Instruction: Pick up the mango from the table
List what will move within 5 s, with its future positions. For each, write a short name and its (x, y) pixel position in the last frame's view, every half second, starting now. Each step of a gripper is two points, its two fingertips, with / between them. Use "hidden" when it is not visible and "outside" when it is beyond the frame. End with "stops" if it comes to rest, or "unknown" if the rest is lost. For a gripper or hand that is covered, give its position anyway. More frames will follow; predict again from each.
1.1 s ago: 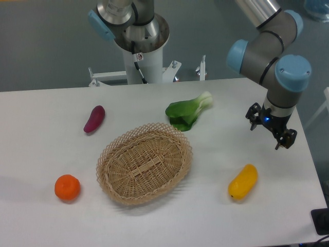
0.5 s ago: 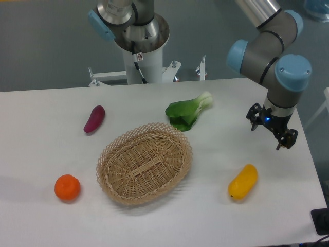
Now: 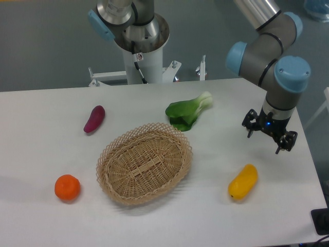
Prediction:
yellow mango: (243, 182) (243, 182) (243, 182) (243, 182) (243, 182) (243, 182) (242, 180) (246, 176) (248, 173) stops
gripper: (277, 151)/(251, 137) (271, 166)/(244, 154) (271, 183)/(243, 171) (263, 190)/(236, 177) (257, 191)/(231, 178) (249, 190)/(229, 179) (248, 189)/(231, 180) (253, 183)/(236, 175) (255, 180)/(238, 171) stops

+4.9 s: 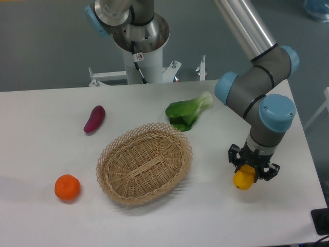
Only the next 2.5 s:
yellow mango: (248, 172) (249, 173) (240, 174) (239, 169) (249, 162) (256, 157)
gripper: (254, 180)/(237, 171) (256, 180)/(238, 172) (246, 183)/(227, 175) (242, 180)/(224, 171) (256, 170)/(239, 160) (267, 164)/(249, 154)

